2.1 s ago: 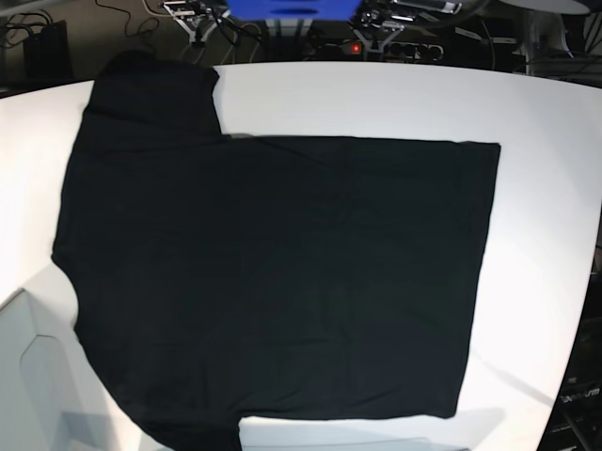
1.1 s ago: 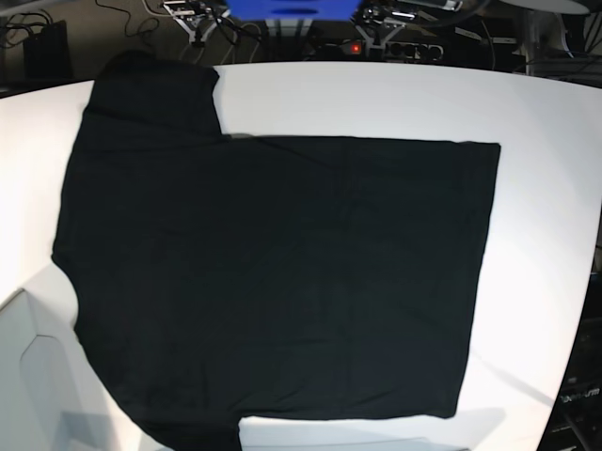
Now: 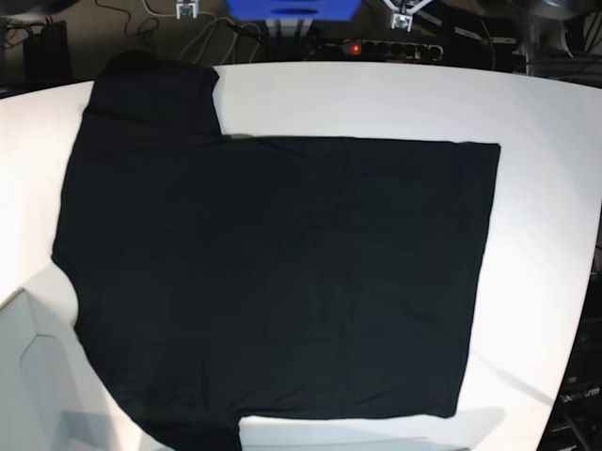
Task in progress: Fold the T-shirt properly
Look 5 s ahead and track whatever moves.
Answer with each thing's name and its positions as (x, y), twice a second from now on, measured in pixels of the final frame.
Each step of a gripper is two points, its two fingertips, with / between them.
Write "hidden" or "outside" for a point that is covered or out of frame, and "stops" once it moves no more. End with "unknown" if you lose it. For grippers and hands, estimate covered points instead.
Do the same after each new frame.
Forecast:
robot's left gripper: outside (424, 9)/(424, 9) (461, 50)/(450, 49) (495, 95)/(461, 95) (533, 137)/(504, 148) (501, 151)/(473, 159) (502, 147)/(475, 156) (490, 149)/(485, 151) stops
robot's right gripper: outside (181, 8)/(180, 8) (170, 48)/(168, 48) (177, 74)/(156, 76) (174, 91)/(153, 93) (174, 93)/(152, 95) (167, 94)/(145, 96) (155, 104)/(133, 106) (122, 126)/(90, 125) (108, 129)/(78, 128) (110, 120)/(81, 118)

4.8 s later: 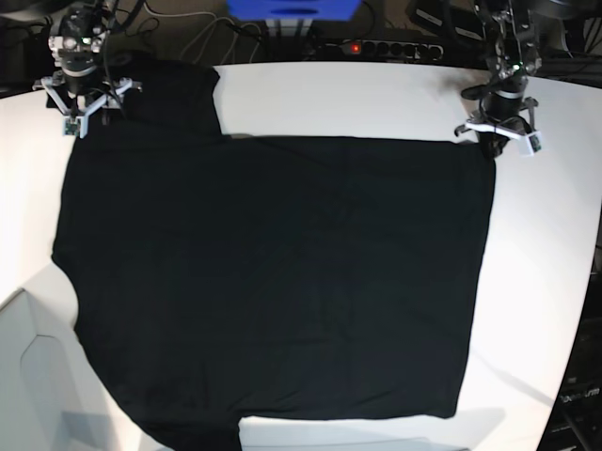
black T-shirt: (266, 262) (267, 262) (267, 263) (267, 264) (269, 291) (270, 309) (270, 316) stops
robot's left gripper: (488, 150)/(487, 150) (488, 150)/(487, 150) (488, 150)/(487, 150) (508, 163)/(507, 163) (511, 205)/(510, 206) (505, 257)/(504, 258) (491, 285)/(490, 285) (490, 297)/(489, 297) (491, 305)/(490, 305) (503, 293)/(477, 306) (501, 238)/(477, 253)
robot's right gripper: (109, 120)/(80, 119) (107, 120)/(88, 119) (108, 119)/(106, 119) (91, 148)/(88, 149) (85, 217)/(83, 217) (77, 266)/(75, 266) (92, 290)/(90, 290) (103, 307)/(101, 306) (103, 310)/(100, 310) (112, 310)/(90, 310) (108, 294)/(85, 295)

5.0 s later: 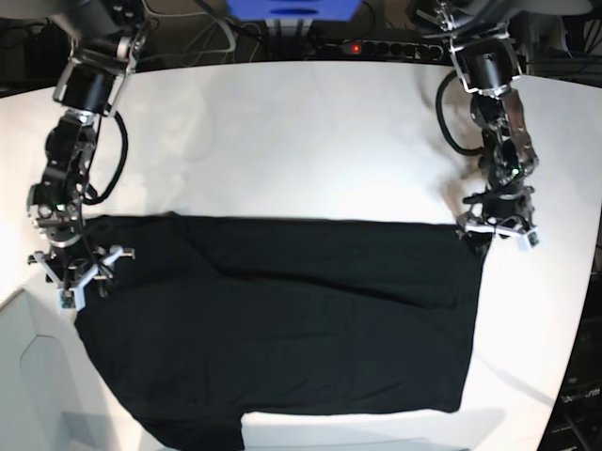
black T-shirt: (270, 319) (270, 319) (270, 319) (270, 318) (273, 330) (274, 327) (273, 325) (270, 299) (272, 228) (272, 199) (272, 199)
robot's left gripper: (501, 238)/(477, 253) (474, 246)/(473, 247) (475, 246)/(473, 246) (476, 233)/(474, 234) (499, 271)/(498, 271) (496, 242)/(494, 242) (499, 248)/(498, 248) (496, 220)/(494, 220) (503, 135)/(501, 136) (500, 112)/(499, 112) (515, 110)/(491, 116)
robot's right gripper: (108, 294)/(85, 295) (77, 251)/(56, 249) (74, 231)/(54, 227) (62, 222)/(59, 221) (50, 312)/(47, 312) (52, 285)/(49, 285) (44, 277)/(41, 277) (33, 243)/(30, 243) (41, 150)/(38, 151) (53, 105)/(50, 105) (51, 117)/(25, 120)

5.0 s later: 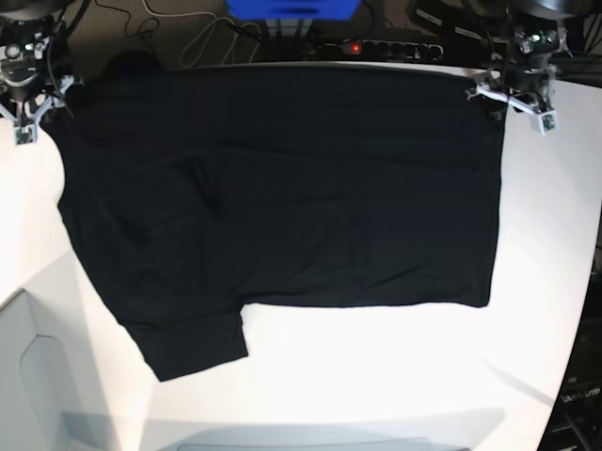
black T-shirt: (272, 199) (272, 199) (272, 199) (272, 199) (272, 199) (272, 199) (272, 198) (275, 185) (275, 158) stops
robot's left gripper: (515, 110)/(491, 116) (562, 192)/(534, 210) (537, 263)/(512, 280) (510, 277)/(484, 291) (495, 287)/(468, 298) (478, 291)/(476, 292) (480, 282)/(478, 283) (509, 278)/(508, 278) (515, 212)/(514, 213) (500, 191)/(499, 192) (512, 189)/(496, 198)
robot's right gripper: (51, 117)/(25, 120) (93, 253)/(64, 257) (116, 322)/(92, 320) (126, 304)/(104, 302) (133, 300)/(110, 298) (126, 299)/(117, 298) (118, 301)/(115, 301) (91, 304)/(88, 304) (96, 233)/(93, 234) (105, 216)/(90, 218) (113, 227)/(84, 233)

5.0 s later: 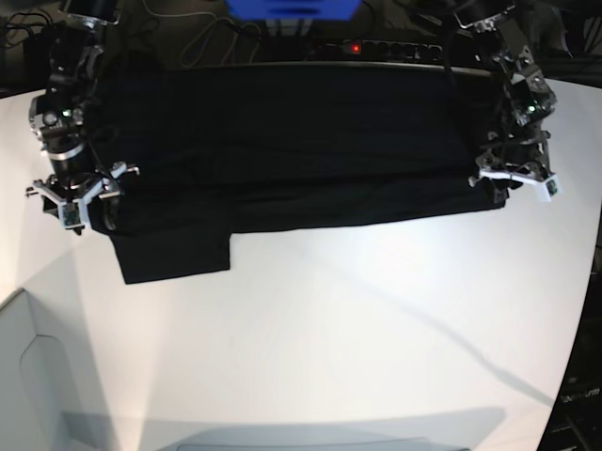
black T-shirt: (274, 154) (274, 154) (274, 154) (274, 154) (274, 154) (274, 155) (274, 154) (276, 152) (279, 146) (280, 141) (281, 137)
robot's left gripper: (512, 189)/(496, 198) (515, 203)/(499, 213) (504, 199)/(501, 201) (511, 215)/(510, 216) (510, 213)/(509, 213) (510, 213)/(509, 213) (510, 212)/(509, 213) (523, 210)/(522, 210) (522, 198)/(520, 198) (525, 184)/(523, 184) (543, 190)/(542, 191)
robot's right gripper: (113, 227)/(84, 233) (113, 227)/(84, 233) (113, 228)/(84, 233) (116, 253)/(87, 259) (131, 268)/(103, 273) (138, 250)/(111, 254) (125, 251)/(123, 252) (116, 233)/(114, 234) (112, 141)/(110, 142) (74, 122)/(72, 122) (111, 99)/(108, 100)

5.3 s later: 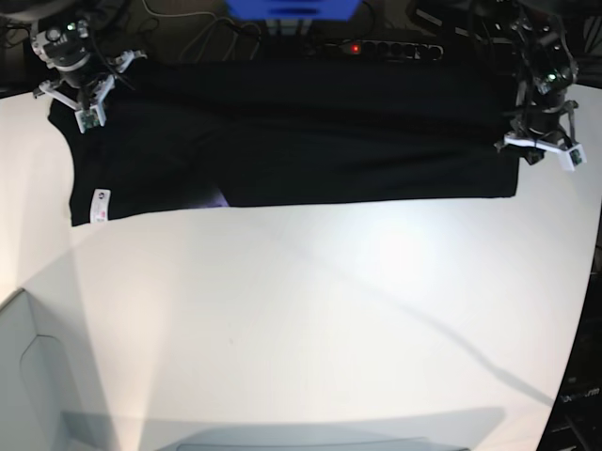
black T-shirt: (282, 136) (281, 134) (281, 134) (281, 134) (266, 146) (247, 158) (228, 170) (215, 170) stops
robot's left gripper: (534, 166)/(533, 166) (517, 142)/(514, 144) (532, 125)/(499, 143) (517, 126)/(485, 142) (498, 144)/(495, 146) (459, 181)/(456, 182) (311, 193)/(307, 192) (247, 191)/(242, 189) (229, 193)/(221, 189) (274, 217)/(243, 201) (288, 190)/(269, 181)
robot's right gripper: (107, 102)/(104, 103) (106, 105)/(90, 111) (98, 120)/(73, 127) (138, 131)/(114, 138) (134, 153)/(112, 159) (133, 161)/(110, 167) (133, 161)/(110, 168) (133, 162)/(111, 168) (133, 162)/(111, 168) (133, 166)/(110, 172) (134, 169)/(112, 175)

